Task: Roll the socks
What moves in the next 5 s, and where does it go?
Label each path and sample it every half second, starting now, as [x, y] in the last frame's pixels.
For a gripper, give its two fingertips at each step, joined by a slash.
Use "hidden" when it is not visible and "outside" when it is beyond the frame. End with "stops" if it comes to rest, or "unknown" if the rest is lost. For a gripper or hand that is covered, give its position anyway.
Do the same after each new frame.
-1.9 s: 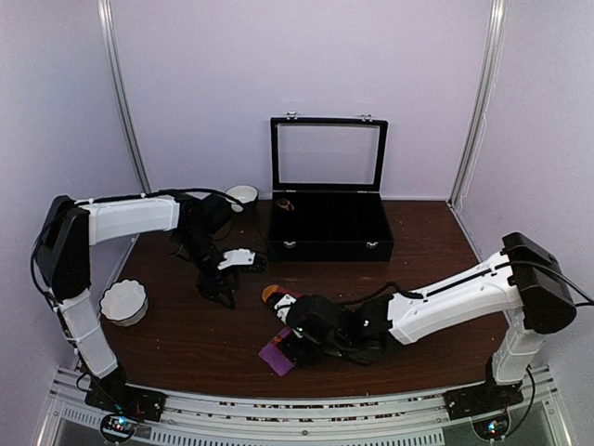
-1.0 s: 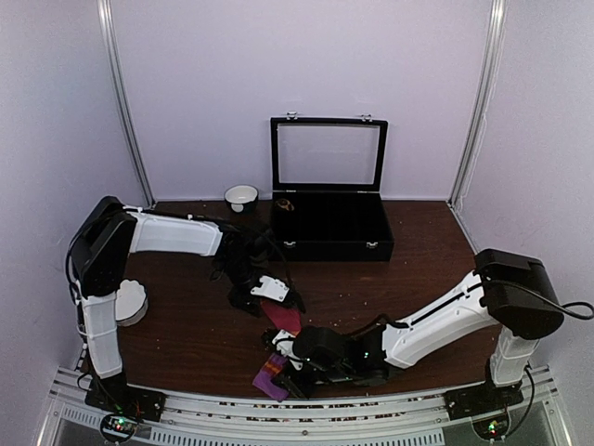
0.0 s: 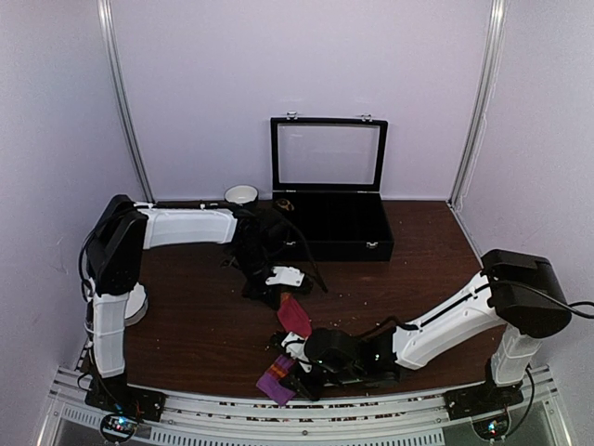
striped red and purple sock: [290, 347] [288, 353] [297, 354] [308, 353] [309, 353] [311, 352] [311, 351] [310, 349] [294, 334] [276, 319] [276, 319]
robot's left gripper: [277, 307]/[277, 308] [305, 278]/[305, 279] [322, 295]/[321, 304] [308, 269]/[304, 296] [256, 242]/[260, 273] [226, 218]/[238, 245] [307, 301]/[301, 332] [323, 316]/[313, 344] [298, 291]/[296, 317] [270, 275]/[274, 307] [220, 281]/[222, 313]
robot's right gripper: [281, 385]/[289, 374] [273, 388]/[280, 379] [269, 391]/[275, 383] [282, 391]/[289, 381] [310, 317]/[339, 300] [342, 314]/[374, 306] [343, 341]/[375, 329] [354, 356]/[386, 340] [336, 369]/[367, 345] [285, 395]/[304, 358] [277, 385]/[284, 361]

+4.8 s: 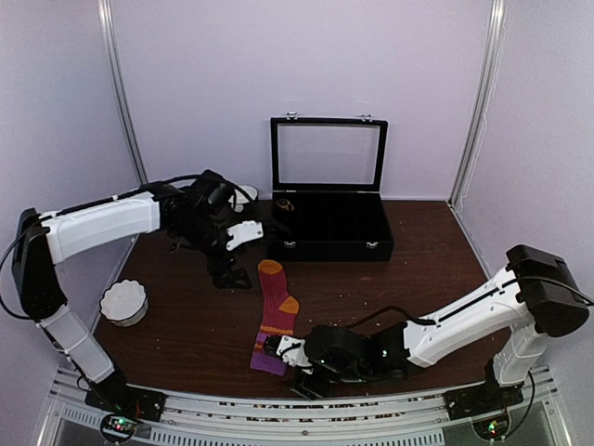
robot's left gripper: [245, 255]/[249, 288] [214, 304]/[213, 335] [216, 308]/[210, 340] [236, 333]/[224, 362] [247, 351]/[238, 369] [253, 356]/[248, 367] [255, 359]/[254, 360] [254, 352]/[254, 353] stops
robot's right gripper: [281, 384]/[292, 355] [276, 389]/[280, 370] [274, 377]/[278, 367] [272, 371]/[272, 370] [273, 364]/[273, 364] [270, 355]/[270, 355] [275, 360]/[281, 359] [289, 368]/[315, 347] [310, 381]/[330, 347] [279, 374]/[284, 349] [275, 359]/[276, 349]

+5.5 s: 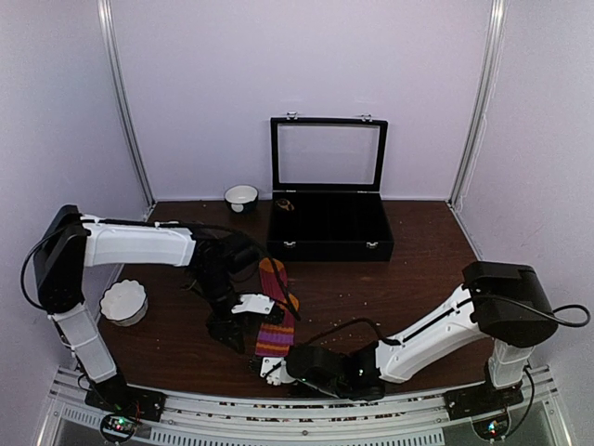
striped red and purple sock: [278, 314] [278, 314] [278, 312] [279, 310] [281, 305] [282, 307] [284, 308] [285, 310] stops
robot's left gripper: [252, 333]/[243, 353] [261, 334]/[254, 355] [262, 332]/[257, 354] [265, 337]/[260, 356] [268, 344]/[263, 360] [268, 354]/[267, 356] [269, 354]/[269, 355] [271, 350]/[265, 365] [270, 353]/[270, 354] [276, 350]/[275, 351] [273, 354]/[273, 355]
robot's right gripper: [278, 362]/[278, 362] [282, 363]/[282, 363] [284, 361]/[284, 361] [284, 358]/[284, 358] [286, 351]/[287, 351] [286, 355]/[286, 355] [288, 356]/[288, 356] [288, 357]/[288, 357] [288, 358]/[288, 358] [305, 364]/[315, 358] [310, 356]/[343, 326]

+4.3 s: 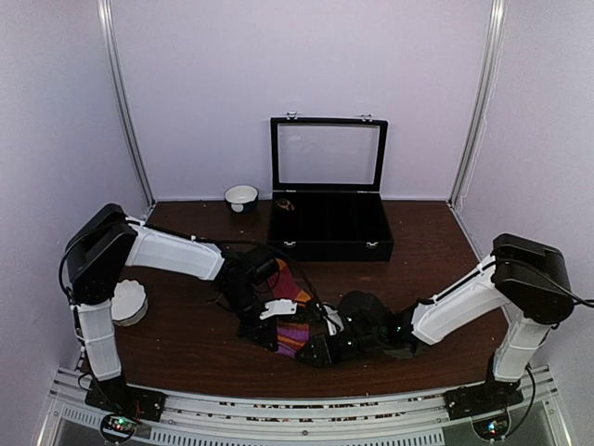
robot's left gripper: [276, 348]/[276, 349] [274, 352]/[274, 353] [273, 355]/[273, 355] [273, 355]/[273, 355] [269, 352]/[268, 357] [256, 319]/[252, 336] [262, 343]/[255, 359] [269, 347]/[262, 362] [275, 351]/[266, 366] [275, 352]/[269, 362] [274, 355]/[274, 356]
robot's right gripper: [296, 357]/[304, 355] [298, 370]/[326, 337] [306, 379]/[326, 345] [289, 363]/[295, 345] [279, 354]/[279, 354] [265, 364]/[265, 364] [276, 362]/[276, 362] [280, 362]/[280, 362] stops

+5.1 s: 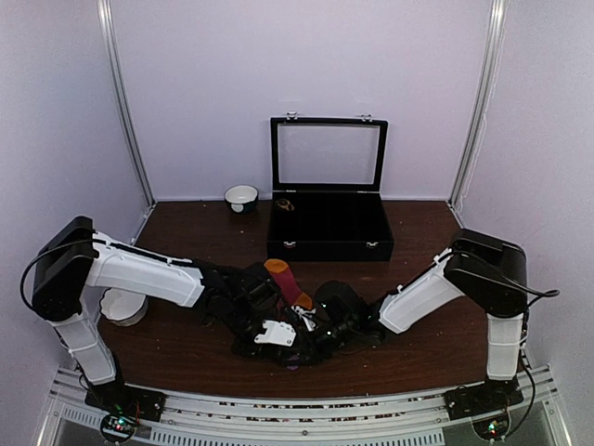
robot's left gripper: [274, 354]/[274, 355] [276, 345]/[276, 346] [272, 348]/[272, 349] [274, 346]/[274, 346] [271, 344]/[271, 345] [270, 345]/[269, 345] [265, 331]/[264, 338] [252, 302]/[251, 318] [265, 341]/[259, 356] [271, 352]/[266, 362] [276, 352]/[271, 362]
robot's right gripper: [278, 363]/[282, 363] [289, 359]/[295, 358] [288, 379]/[309, 352] [315, 359]/[344, 329] [286, 366]/[296, 342] [282, 358]/[285, 348] [280, 353]/[280, 352] [281, 355]/[282, 355] [282, 358]/[283, 357] [286, 360]/[287, 360] [288, 361]/[289, 361]

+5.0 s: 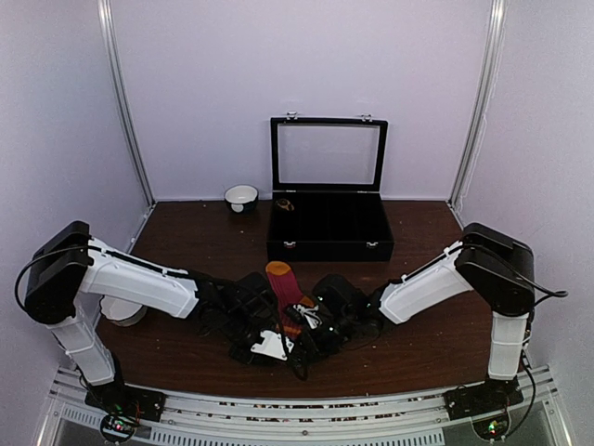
robot's left gripper: [276, 353]/[272, 362] [282, 354]/[281, 355] [278, 356]/[277, 357] [275, 357]/[275, 357] [275, 355]/[275, 356] [274, 355]/[274, 355] [273, 352]/[271, 354] [261, 315]/[255, 328] [267, 352]/[260, 365] [275, 359]/[270, 368] [275, 364]/[275, 365]
robot's right gripper: [289, 362]/[289, 362] [297, 361]/[301, 361] [321, 362]/[331, 354] [329, 346]/[361, 318] [284, 377]/[290, 354] [284, 366]/[286, 351] [284, 355]/[284, 353] [282, 363]/[282, 362] [281, 367]/[282, 367] [284, 364]/[284, 364] [285, 363]/[291, 362]

